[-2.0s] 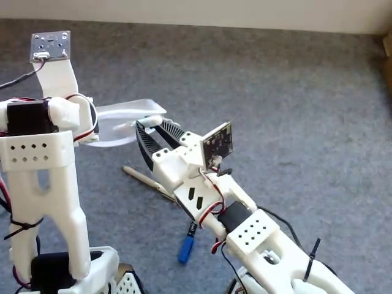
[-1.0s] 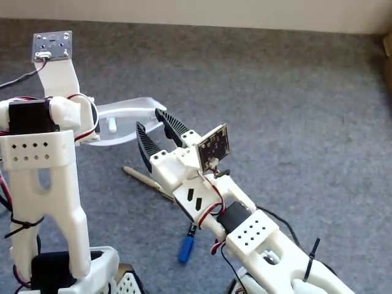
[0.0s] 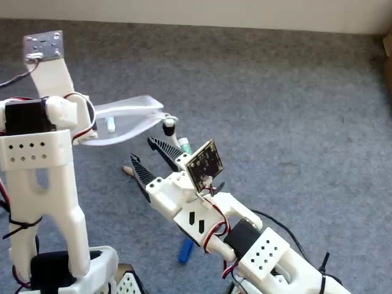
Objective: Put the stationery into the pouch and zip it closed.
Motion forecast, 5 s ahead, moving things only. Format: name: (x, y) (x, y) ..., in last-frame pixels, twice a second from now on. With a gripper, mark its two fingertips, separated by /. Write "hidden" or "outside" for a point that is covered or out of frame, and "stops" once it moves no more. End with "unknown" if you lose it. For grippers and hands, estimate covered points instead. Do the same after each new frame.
translucent zipper pouch: (120, 121) (94, 119) (85, 123) (81, 124) (82, 125) (82, 125) (82, 125) (83, 126) (97, 124) (121, 121) (123, 121)
small white and blue eraser: (111, 124) (94, 119) hidden hidden hidden hidden hidden hidden hidden hidden hidden
green and white glue stick: (190, 162) (190, 162) hidden (190, 162) (190, 162) (190, 162) (190, 163) (184, 166) (175, 165) (172, 159) (170, 155)
left gripper: (87, 129)/(91, 126) (59, 130)/(63, 127) (53, 139)/(57, 135) (51, 142)/(55, 138) (52, 143)/(55, 139) (52, 143)/(56, 140) (53, 144)/(57, 141) (55, 144)/(59, 140) (69, 139)/(72, 135) (92, 131)/(95, 127) (92, 130)/(96, 127)
right gripper: (130, 154)/(148, 138) (143, 146)/(161, 130) (163, 155)/(183, 143) (175, 160)/(196, 151) (180, 162)/(200, 154) (181, 163)/(201, 155) (181, 162)/(196, 155) (175, 162)/(187, 157) (165, 161)/(177, 155) (161, 155)/(173, 149) (158, 150)/(171, 143)

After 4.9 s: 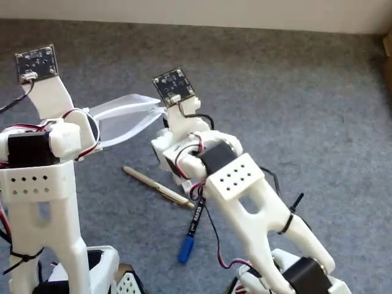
green and white glue stick: (172, 155) (159, 153) (157, 150) (150, 155) (141, 153) (137, 134) (133, 116) (129, 99) (129, 98) (130, 102) (130, 108)
right gripper: (161, 150)/(174, 144) (146, 149)/(161, 141) (142, 144)/(158, 136) (134, 151)/(152, 141) (125, 148)/(143, 137) (122, 129)/(141, 120) (120, 110)/(139, 102) (117, 93)/(136, 86) (117, 92)/(136, 85) (118, 95)/(138, 89) (118, 102)/(136, 95)

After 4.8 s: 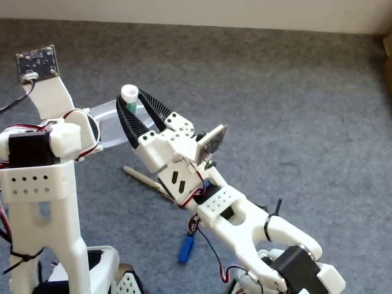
translucent zipper pouch: (123, 122) (123, 125) (123, 127) (123, 128) (124, 123) (121, 123) (117, 123) (114, 123) (111, 123) (108, 122) (97, 122)
green and white glue stick: (130, 103) (128, 119) (127, 132) (131, 138) (127, 134) hidden hidden hidden hidden hidden hidden
left gripper: (92, 130)/(96, 127) (94, 131)/(97, 127) (94, 132)/(98, 128) (95, 133)/(99, 129) (94, 132)/(98, 129) (91, 133)/(95, 129) (88, 134)/(91, 130) (86, 135)/(90, 132) (81, 135)/(85, 132) (77, 135)/(80, 132) (67, 136)/(71, 133)
right gripper: (119, 96)/(138, 90) (115, 113)/(132, 103) (114, 130)/(128, 117) (122, 142)/(134, 129) (125, 143)/(141, 125) (126, 146)/(145, 124) (128, 147)/(147, 126) (134, 146)/(153, 127) (143, 149)/(163, 131) (156, 158)/(177, 143) (168, 171)/(188, 158)

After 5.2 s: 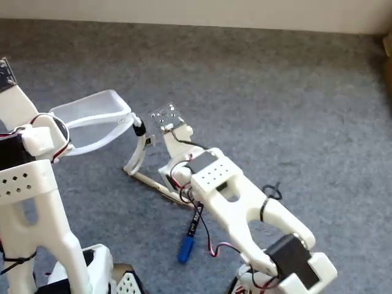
translucent zipper pouch: (92, 122) (92, 122) (92, 123) (92, 123) (92, 123) (100, 121) (108, 120) (112, 120) stops
small white box with barcode: (183, 175) (183, 175) (183, 175) (184, 175) (184, 174) (183, 172) (181, 165) (178, 155) (176, 150) (162, 152) (161, 153)
left gripper: (62, 137)/(66, 133) (62, 137)/(66, 133) (63, 138)/(67, 134) (63, 138)/(67, 134) (63, 138)/(67, 134) (74, 137)/(78, 133) (86, 136)/(89, 133) (91, 137)/(95, 133) stops
right gripper: (171, 176)/(192, 164) (173, 178)/(194, 167) (174, 177)/(193, 167) (177, 173)/(189, 168) (177, 172)/(189, 168) (176, 171)/(188, 166) (172, 164)/(185, 159) (168, 154)/(184, 150) (165, 150)/(182, 147) (153, 155)/(169, 150) (151, 156)/(169, 150)

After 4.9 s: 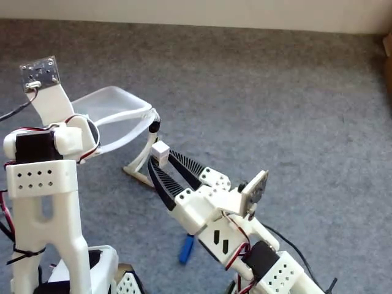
translucent zipper pouch: (112, 120) (118, 120) (125, 120) (130, 120) (128, 120) (127, 120) (127, 120) (127, 120) (131, 117) (138, 113) (140, 114)
small white box with barcode: (160, 154) (163, 151) (165, 148) (166, 145) (162, 138) (157, 130) (144, 121) (132, 112) (132, 99) (143, 95) (146, 109)
left gripper: (91, 137)/(95, 133) (97, 137)/(100, 133) (102, 137)/(106, 134) (106, 138)/(110, 134) (105, 138)/(108, 134) (104, 138)/(107, 134) (104, 137)/(107, 134) (104, 137)/(107, 133) (104, 131)/(108, 127) (107, 123)/(110, 120) (108, 123)/(112, 119)
right gripper: (151, 157)/(168, 151) (152, 154)/(171, 148) (154, 152)/(174, 145) (155, 148)/(175, 141) (150, 140)/(171, 133) (145, 132)/(165, 126) (134, 123)/(152, 117) (122, 113)/(140, 108) (123, 100)/(140, 95) (133, 95)/(150, 89) (133, 102)/(150, 92)

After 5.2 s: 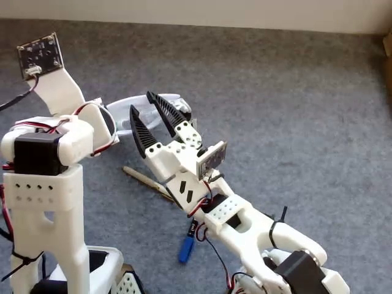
translucent zipper pouch: (140, 115) (133, 114) (126, 113) (121, 113) stops
green and white glue stick: (121, 125) (117, 125) (113, 124) (110, 125) stops
small white box with barcode: (147, 116) (143, 115) (138, 113) stops
blue and black marker: (194, 223) (194, 223) (194, 223) (194, 223) (194, 223) (194, 223) (195, 222) (194, 217) (193, 207) (192, 192) (190, 176)
left gripper: (108, 124)/(112, 120) (100, 124)/(104, 121) (91, 125)/(95, 121) (87, 126)/(90, 122) (87, 127)/(91, 123) stops
right gripper: (131, 105)/(148, 92) (146, 123)/(164, 112) (162, 142)/(179, 132) (174, 158)/(192, 152) (183, 172)/(201, 170) (192, 186)/(211, 188) (199, 192)/(212, 196) (199, 188)/(208, 190) (198, 175)/(208, 177) (198, 158)/(208, 160) (196, 142)/(206, 144)

